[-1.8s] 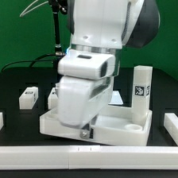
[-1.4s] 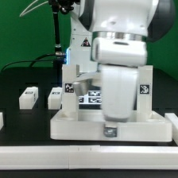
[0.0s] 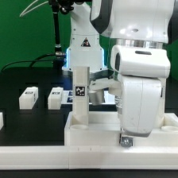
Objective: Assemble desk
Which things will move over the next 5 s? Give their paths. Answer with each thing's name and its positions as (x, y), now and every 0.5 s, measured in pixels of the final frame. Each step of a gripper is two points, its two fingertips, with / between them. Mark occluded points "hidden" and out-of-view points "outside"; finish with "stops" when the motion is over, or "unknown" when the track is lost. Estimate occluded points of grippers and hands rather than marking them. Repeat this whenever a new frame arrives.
gripper: (126, 145)/(125, 144) (126, 150)/(123, 140) (125, 153)/(121, 138) (124, 153)/(120, 138) (87, 106)/(91, 96) (80, 105)/(98, 98) (49, 87)/(78, 84) (27, 79)/(62, 78) (22, 71)/(58, 71) (10, 74)/(38, 72) (18, 77)/(44, 75)

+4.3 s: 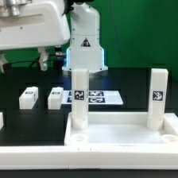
white desk leg: (55, 98) (55, 98) (55, 98) (55, 98) (55, 98) (55, 98) (55, 98) (57, 98) (61, 98) stops
gripper: (10, 71)/(39, 70) (11, 74)/(39, 72) (26, 81)/(50, 79) (34, 80)/(56, 78) (37, 85)/(58, 85) (41, 94)/(61, 94) (43, 98)/(64, 99) (47, 99)/(59, 99) (52, 98)/(53, 98) (48, 97)/(55, 97) (47, 96)/(67, 97)

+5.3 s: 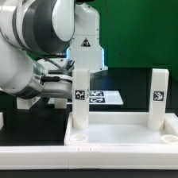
white desk leg: (61, 98) (62, 98) (63, 97) (63, 97) (64, 96) (74, 67) (89, 50) (101, 45) (106, 46) (110, 46) (125, 51)
gripper: (49, 97)/(69, 98) (51, 97)/(67, 98) (54, 97)/(63, 98) (54, 97)/(63, 98) (55, 93)/(64, 93) (64, 61)/(74, 60) (79, 42)/(90, 41) (91, 35)/(103, 33) (92, 28)/(105, 25) (109, 18)/(125, 17) (122, 24)/(138, 22)

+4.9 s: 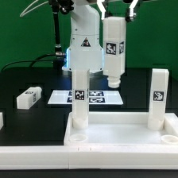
white desk leg: (114, 50) (167, 55) (176, 69) (176, 79) (176, 90) (175, 98) (175, 101) (174, 104) (173, 105) stops
gripper: (113, 23)/(129, 21) (173, 20)/outside outside (176, 51)/outside (174, 58)/outside (173, 66)/outside (169, 72)/outside (171, 73)/outside (168, 77)/outside (170, 78)/outside (169, 76)/outside

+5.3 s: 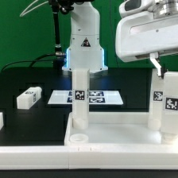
white desk leg: (172, 106) (171, 107) (171, 107) (167, 107) (166, 107) (166, 107) (166, 107) (166, 107) (166, 107) (166, 107) (167, 107)
gripper: (169, 77)/outside (166, 78)/outside (166, 78)/outside (156, 79)/outside (155, 79)/outside (148, 75)/outside (141, 62)/outside (143, 63)/outside (136, 74)/(176, 73) (149, 88)/outside (157, 89)/outside

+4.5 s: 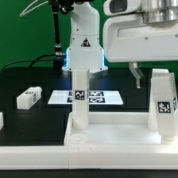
white desk leg: (166, 107) (167, 107) (167, 107) (173, 107) (175, 107) (175, 107) (174, 107) (173, 108) stops
gripper: (149, 88)/outside (157, 89)/outside (163, 88)/(175, 91) (176, 88)/outside outside (170, 88)/outside (162, 87)/outside (172, 88)/outside (170, 89)/outside (172, 90)/(176, 93) (172, 86)/outside

